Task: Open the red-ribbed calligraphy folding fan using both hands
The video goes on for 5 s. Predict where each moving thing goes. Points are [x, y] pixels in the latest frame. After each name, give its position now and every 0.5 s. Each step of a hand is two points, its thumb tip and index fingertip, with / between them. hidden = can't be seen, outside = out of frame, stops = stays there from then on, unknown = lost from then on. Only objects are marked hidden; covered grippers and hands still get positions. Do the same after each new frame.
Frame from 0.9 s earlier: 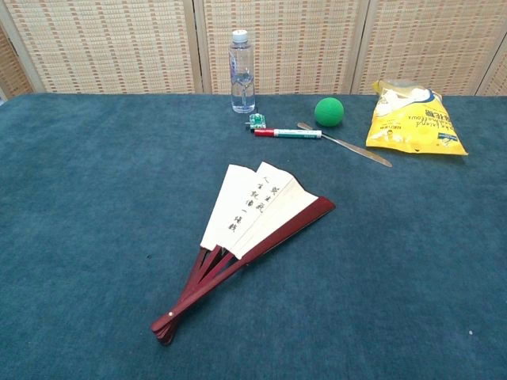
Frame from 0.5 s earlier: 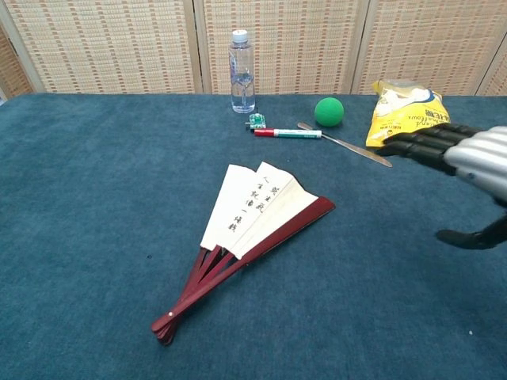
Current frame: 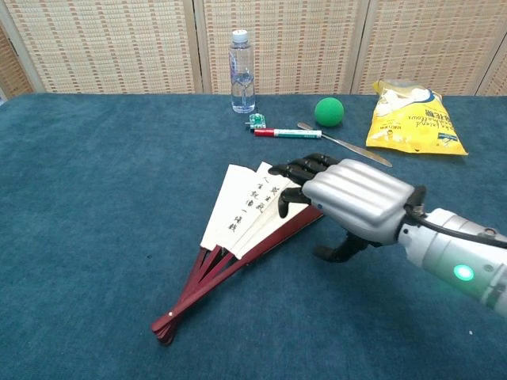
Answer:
red-ribbed calligraphy folding fan: [242, 231] [242, 231] [239, 231] [232, 223] [210, 174] [131, 109] [110, 81] [107, 78] [102, 84] [97, 87] [118, 93]
right robot hand: [314, 251]/[283, 216] [277, 256]/[257, 230] [266, 249]/[256, 233] [254, 227]/[247, 214] [237, 152]/[236, 140] [188, 89]/[191, 73] [149, 61]/[154, 44] [142, 56]/[147, 39] [136, 63]/[141, 46] [129, 69]/[135, 52] [129, 66]/[136, 49]
left robot hand: outside outside outside outside outside outside [25, 136]/[58, 112] [58, 127]/[78, 113] [85, 118]/[86, 108] [92, 111]/[84, 103] [82, 100]/[74, 93]

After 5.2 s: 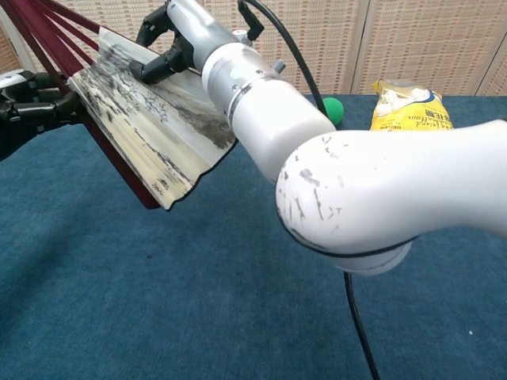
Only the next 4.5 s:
red-ribbed calligraphy folding fan: [131, 97] [134, 97] [134, 93] [128, 78] [123, 70] [149, 92] [162, 133] [221, 175] [246, 204] [253, 214]
right robot hand: [131, 65]/[139, 47] [146, 47]/[153, 31] [167, 31]/[174, 13] [189, 18]/[196, 2] [206, 21]/[211, 1] [244, 61]/[249, 41] [284, 131]/[288, 120] [335, 193]/[313, 154] [392, 248]/[334, 163] [426, 278]/[359, 192]
left robot hand: [78, 95]/[68, 88] [55, 89]/[47, 79] [27, 75]/[20, 62] outside outside outside [2, 140]/[13, 78] [5, 176]/[25, 117] [1, 185]/[22, 125] [0, 188]/[21, 128]

